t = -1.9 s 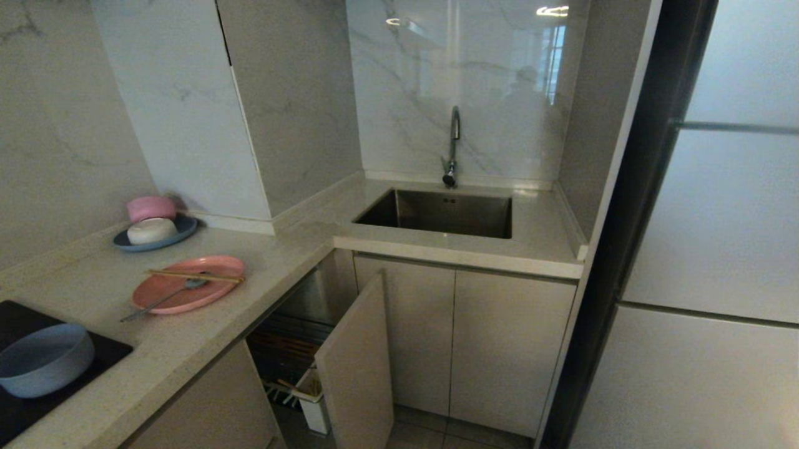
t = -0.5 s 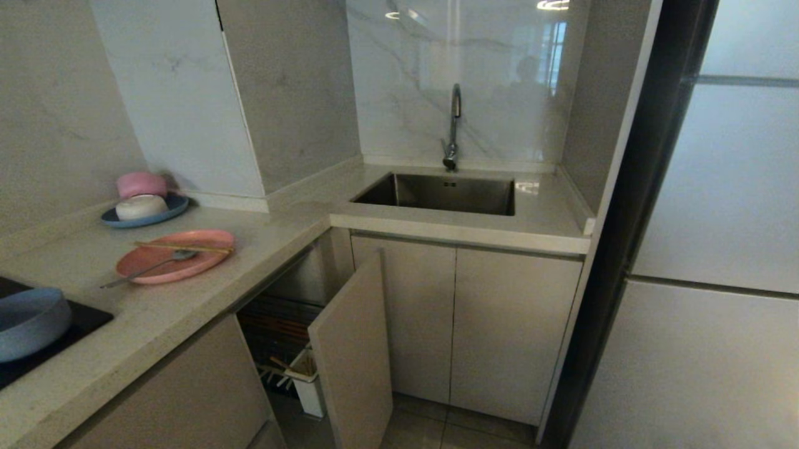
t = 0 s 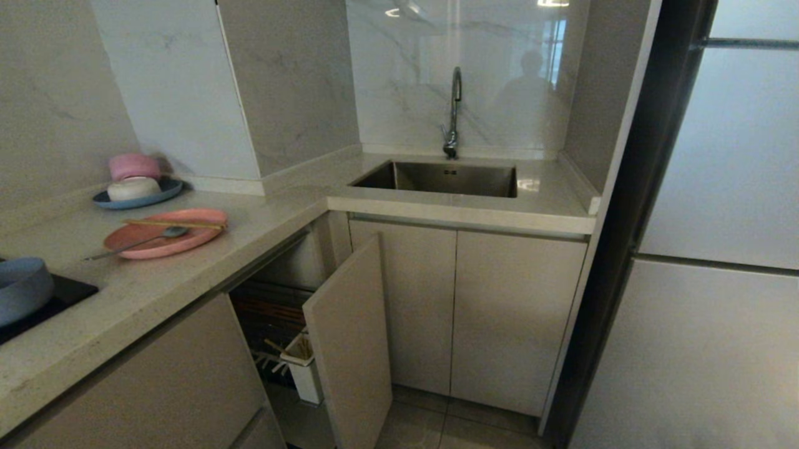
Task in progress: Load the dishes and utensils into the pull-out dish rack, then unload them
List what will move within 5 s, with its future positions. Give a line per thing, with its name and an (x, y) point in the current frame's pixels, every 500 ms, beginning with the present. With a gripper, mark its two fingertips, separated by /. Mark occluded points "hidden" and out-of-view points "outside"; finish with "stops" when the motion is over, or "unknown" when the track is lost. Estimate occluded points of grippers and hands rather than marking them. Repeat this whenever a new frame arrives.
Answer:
pull-out dish rack drawer: (322, 340) (322, 340) (322, 340) (322, 340) (322, 340) (322, 340) (322, 340) (322, 340) (322, 340) (330, 343) (340, 345)
robot's left gripper: outside outside outside outside outside (185, 207)/(186, 207) (263, 243)/(264, 243) (287, 265)/(287, 265) (314, 276)/(315, 276) (333, 281)/(334, 281) (363, 285)/(364, 285)

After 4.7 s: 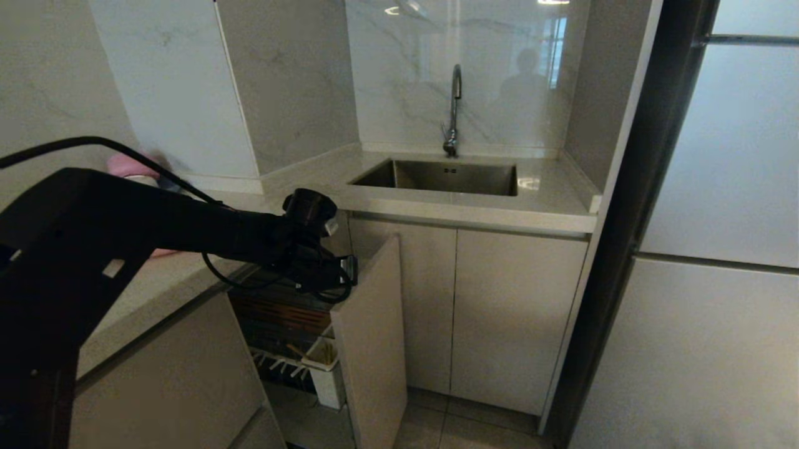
pull-out dish rack drawer: (336, 344) (344, 346) (353, 349) (361, 350) stops
robot's left gripper: (345, 282)/(346, 282) (383, 290)/(383, 290) (413, 301)/(414, 301) (382, 273)/(383, 273) (309, 206)/(310, 206) (87, 137)/(88, 137) outside outside outside stops

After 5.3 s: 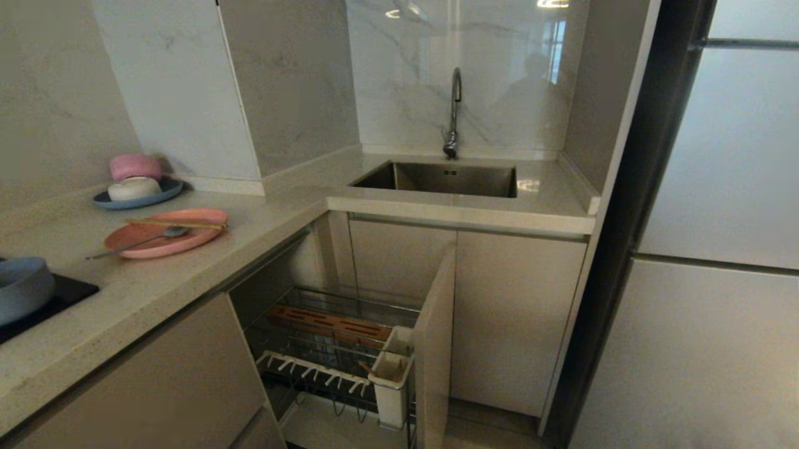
pull-out dish rack drawer: (361, 350) (357, 342) (352, 331) (348, 323) (344, 316) stops
robot's left gripper: outside outside outside outside outside outside outside (192, 171)/(193, 171) (341, 230)/(342, 230) (387, 248)/(388, 247) (422, 255)/(423, 255)

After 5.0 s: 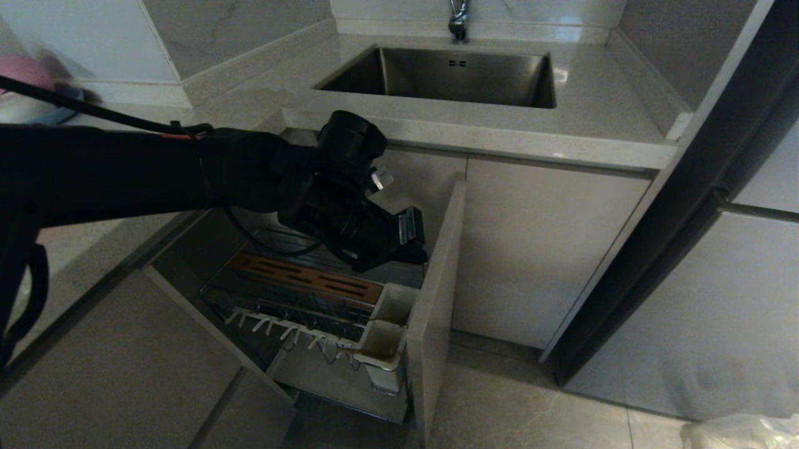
robot's left gripper: (422, 255)/(423, 255) (443, 258)/(444, 258) (434, 263)/(435, 263) (380, 251)/(381, 251) (304, 207)/(305, 206) (130, 129)/(131, 128) outside outside outside outside outside

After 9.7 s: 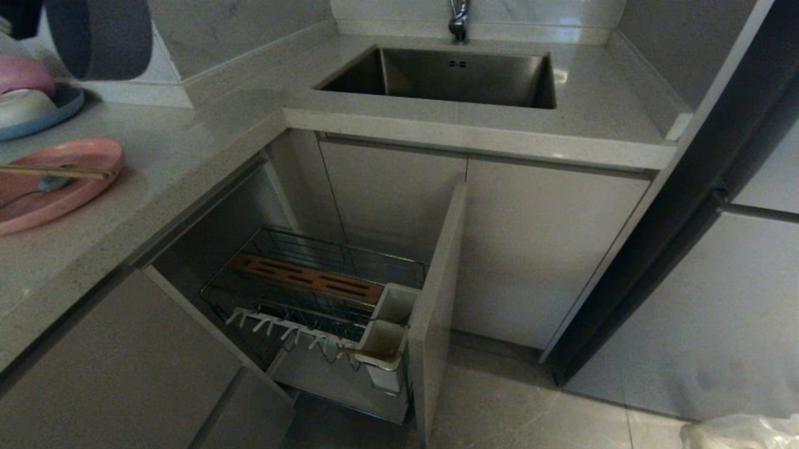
blue bowl: (100, 30) (189, 84) (278, 139) (308, 171) hidden hidden hidden hidden hidden hidden hidden
robot's left gripper: outside (248, 57)/(249, 56) (290, 104)/(291, 103) (315, 159)/(315, 158) (331, 196)/(331, 195) (337, 215)/(337, 214) (339, 212)/(339, 211) (340, 216)/(340, 215) (340, 217)/(340, 216) (341, 214)/(341, 213) (339, 223)/(339, 223)

